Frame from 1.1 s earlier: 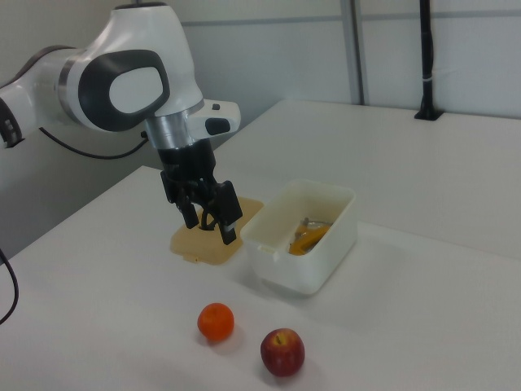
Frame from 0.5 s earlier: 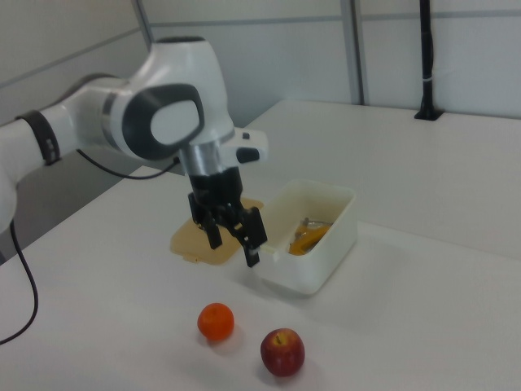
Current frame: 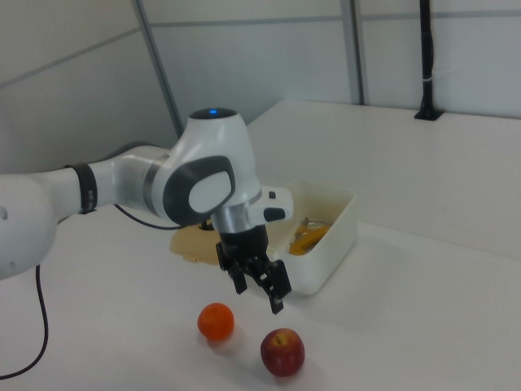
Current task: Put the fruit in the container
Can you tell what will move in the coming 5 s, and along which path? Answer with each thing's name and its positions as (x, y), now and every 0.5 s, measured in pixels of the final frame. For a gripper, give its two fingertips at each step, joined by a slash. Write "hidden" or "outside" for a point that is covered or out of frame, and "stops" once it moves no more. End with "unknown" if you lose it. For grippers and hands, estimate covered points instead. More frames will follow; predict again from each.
red apple: (282, 352) (282, 352) (281, 351) (283, 310) (285, 257) (289, 219) (298, 239) (304, 255) stops
orange: (216, 322) (216, 322) (216, 322) (216, 322) (216, 322) (216, 322) (216, 322) (216, 317) (216, 298) (216, 278) (231, 264)
gripper: (278, 310)/(244, 292) (288, 340)/(254, 323) (294, 362)/(261, 346) (302, 324)/(272, 311) (300, 229)/(270, 222) (298, 225)/(268, 213) (256, 257)/(224, 248) (222, 312)/(187, 304) (232, 334)/(198, 325) (234, 314)/(206, 306) (247, 231)/(218, 226)

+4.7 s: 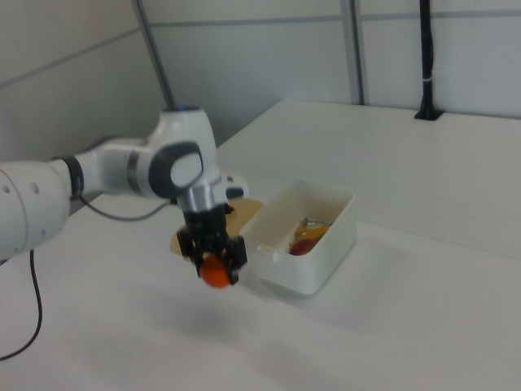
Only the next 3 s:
orange: (217, 270) (239, 260) (262, 250) (275, 245) stops
gripper: (234, 284)/(205, 277) (265, 220)/(237, 215) (289, 231)/(264, 224) (288, 235)/(259, 226) (232, 244)/(202, 233) (227, 249)/(197, 234) (240, 241)/(210, 225)

